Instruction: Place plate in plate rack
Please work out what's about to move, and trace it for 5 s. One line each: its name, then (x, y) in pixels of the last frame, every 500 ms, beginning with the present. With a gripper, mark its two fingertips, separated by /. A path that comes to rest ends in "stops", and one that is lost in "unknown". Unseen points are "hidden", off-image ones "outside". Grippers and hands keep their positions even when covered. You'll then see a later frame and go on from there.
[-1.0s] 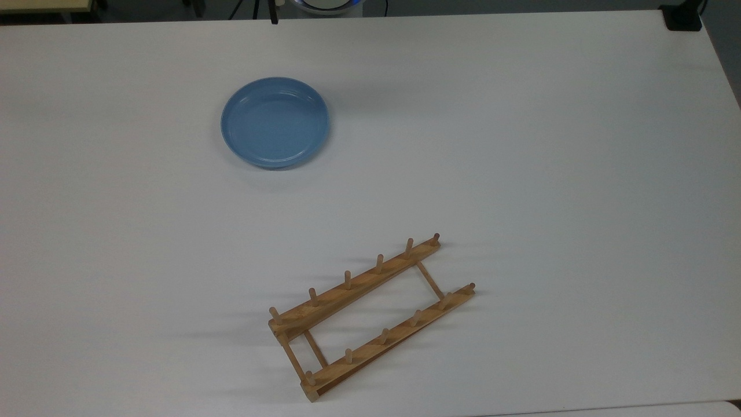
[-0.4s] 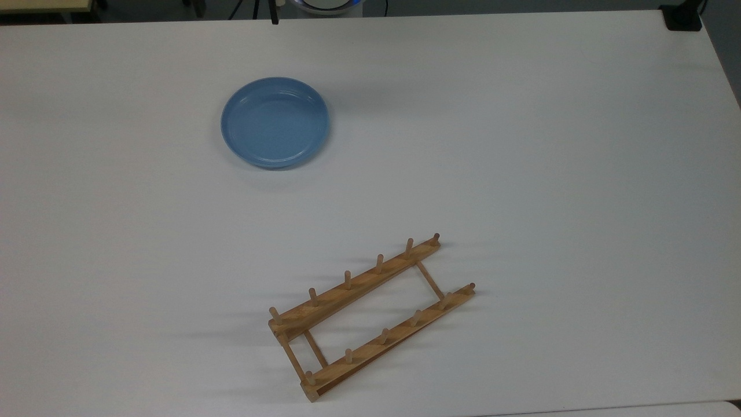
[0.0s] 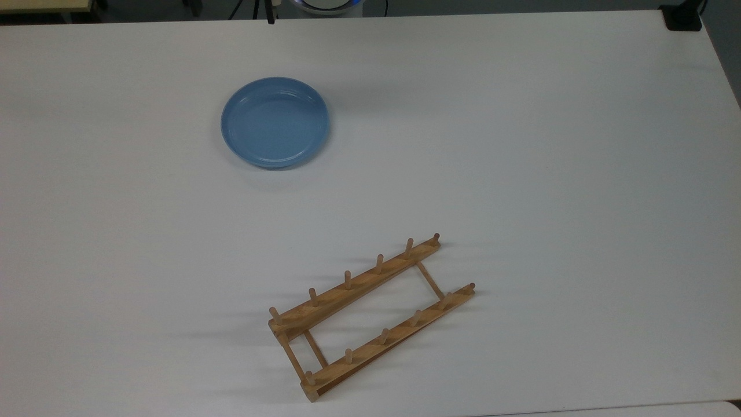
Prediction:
blue plate: (276, 123) (276, 123) (276, 123) (276, 123) (276, 123) (276, 123) (278, 129) (285, 146) (283, 150) (268, 152) (256, 150)
black two-finger gripper: (196, 15)/(271, 23) (165, 9)/(238, 3) (140, 53)/(208, 42) (166, 104)/(227, 97) (191, 127)/(244, 121) (211, 141)/(251, 136) (222, 149)/(243, 147) (230, 156)/(239, 156) (226, 155)/(234, 155) (206, 143)/(214, 144) (181, 122)/(190, 124)

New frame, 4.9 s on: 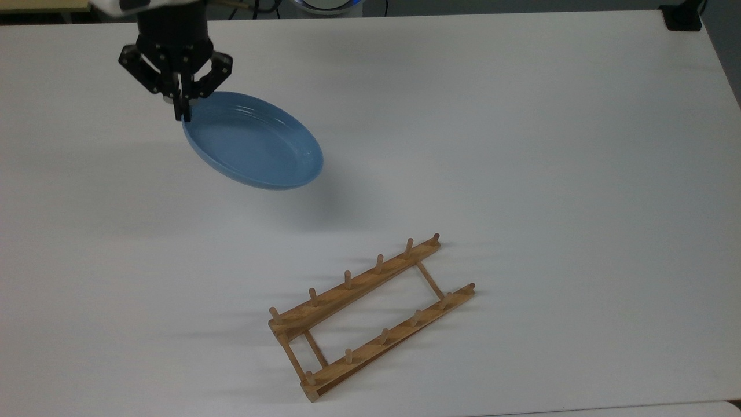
blue plate: (252, 140) (262, 177) (228, 263) (222, 273) (272, 312) (298, 331) (308, 337) (306, 339) (306, 332) stops
black two-finger gripper: (178, 120)/(188, 122) (186, 130)/(196, 133) (174, 193)/(183, 200) (173, 196)/(183, 204) (218, 234)/(228, 241) (243, 258)/(254, 265) (253, 268)/(264, 273) (248, 266)/(269, 281) (234, 242)/(287, 283) (240, 152)/(287, 200) (264, 38)/(307, 84)

